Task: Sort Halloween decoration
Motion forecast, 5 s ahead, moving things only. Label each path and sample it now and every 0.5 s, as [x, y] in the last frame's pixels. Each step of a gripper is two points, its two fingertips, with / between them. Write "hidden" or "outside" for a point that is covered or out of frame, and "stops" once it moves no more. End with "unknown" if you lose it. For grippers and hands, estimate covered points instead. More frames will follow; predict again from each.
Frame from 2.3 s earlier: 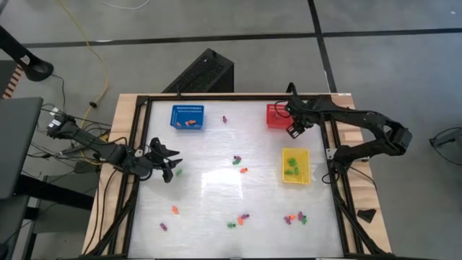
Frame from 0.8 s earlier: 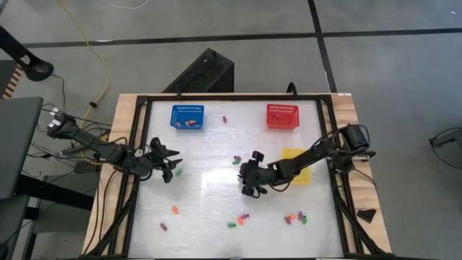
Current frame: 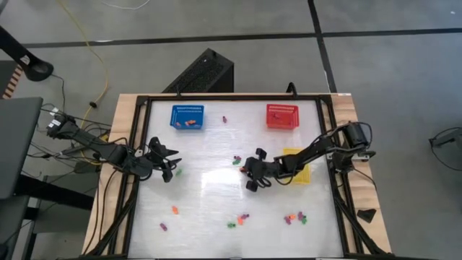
orange toy figure: [243, 170] [217, 155] [196, 137] [191, 118] [194, 122] stops
robot's right gripper: [243, 172]/[243, 170] [223, 170]/[223, 168] [193, 133]/[194, 131] [192, 119]/[194, 116] [192, 123]/[195, 116] [230, 168]/[229, 161] [268, 202]/[268, 194] [302, 225]/[305, 217] [304, 224]/[308, 217] [300, 224]/[304, 217] [306, 223]/[310, 216]

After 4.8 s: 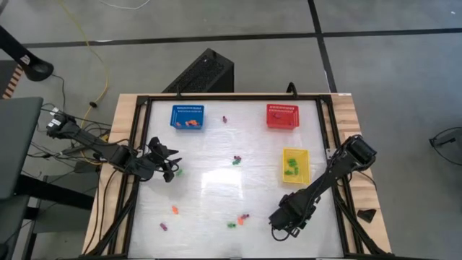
robot's right gripper: [305, 222]/[309, 215] [302, 223]/[306, 216] [299, 221]/[303, 214] [299, 219]/[301, 215] [288, 207]/[289, 205] [266, 171]/[267, 168] [271, 122]/[272, 120] [279, 113]/[284, 109] [275, 123]/[281, 115] [224, 129]/[231, 120] [217, 117]/[225, 111]

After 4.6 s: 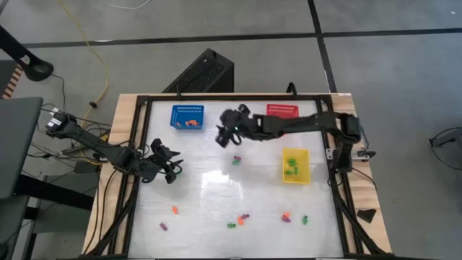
purple toy figure: [163, 227] [163, 227] [163, 227] [163, 227] [163, 227] [163, 227] hidden hidden hidden hidden [180, 218]
robot's left gripper: [181, 154]/[184, 160] [182, 154]/[184, 161] [182, 155]/[184, 161] [182, 155]/[184, 161] [187, 180]/[186, 186] [176, 223]/[171, 230] [170, 230]/[167, 237] [164, 223]/[161, 229] [166, 222]/[163, 228] [165, 227]/[165, 228] [181, 219]/[181, 219]
robot's right gripper: [218, 125]/[225, 116] [219, 117]/[227, 112] [223, 116]/[232, 113] [223, 120]/[231, 115] [221, 126]/[228, 119] [228, 159]/[233, 147] [236, 178]/[241, 165] [236, 171]/[241, 159] [239, 170]/[244, 158] [242, 173]/[247, 161] [242, 173]/[247, 161]

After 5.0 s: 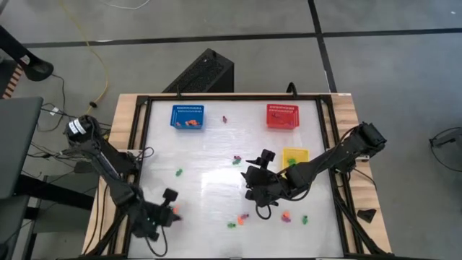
purple toy figure: [180, 218] [225, 173] [265, 131] [279, 118] [275, 120] stops
robot's left gripper: [181, 219]/[181, 219] [227, 175]/[227, 175] [264, 129]/[264, 129] [279, 116]/[279, 116] [276, 113]/[279, 117] [234, 114]/[236, 120] [205, 157]/[207, 164] [200, 167]/[200, 174] stops
robot's right gripper: [242, 173]/[247, 161] [258, 166]/[265, 156] [282, 162]/[289, 153] [282, 162]/[290, 153] [282, 162]/[289, 153] [280, 161]/[288, 152] [269, 159]/[276, 150] [240, 165]/[245, 154] [228, 206]/[227, 193] [233, 173]/[235, 162] [224, 147]/[230, 138]

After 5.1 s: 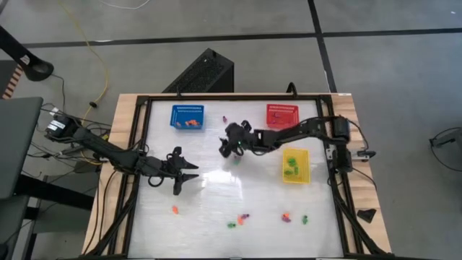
purple toy figure: [238, 158] hidden hidden hidden hidden hidden hidden hidden hidden [284, 121] [284, 121]
robot's right gripper: [220, 139]/[227, 132] [232, 161]/[238, 153] [235, 160]/[241, 152] [235, 160]/[235, 159] [215, 168]/[215, 168] [235, 143]/[235, 143] [273, 109]/[274, 108] [276, 113]/[280, 110] [254, 136]/[258, 131] [238, 185]/[239, 178] [248, 213]/[248, 205]

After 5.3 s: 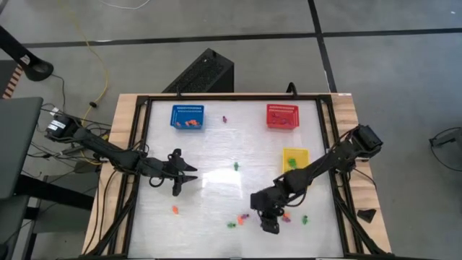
purple toy figure: [286, 220] hidden hidden hidden [267, 215] hidden [264, 155] hidden hidden hidden hidden
robot's right gripper: [260, 228]/[260, 221] [287, 235]/[289, 229] [287, 227]/[291, 220] [285, 225]/[287, 220] [276, 223]/[276, 223] [261, 177]/[261, 177] [270, 131]/[270, 130] [263, 155]/[264, 154] [261, 153]/[266, 149] [260, 158]/[266, 153] [262, 153]/[263, 153]

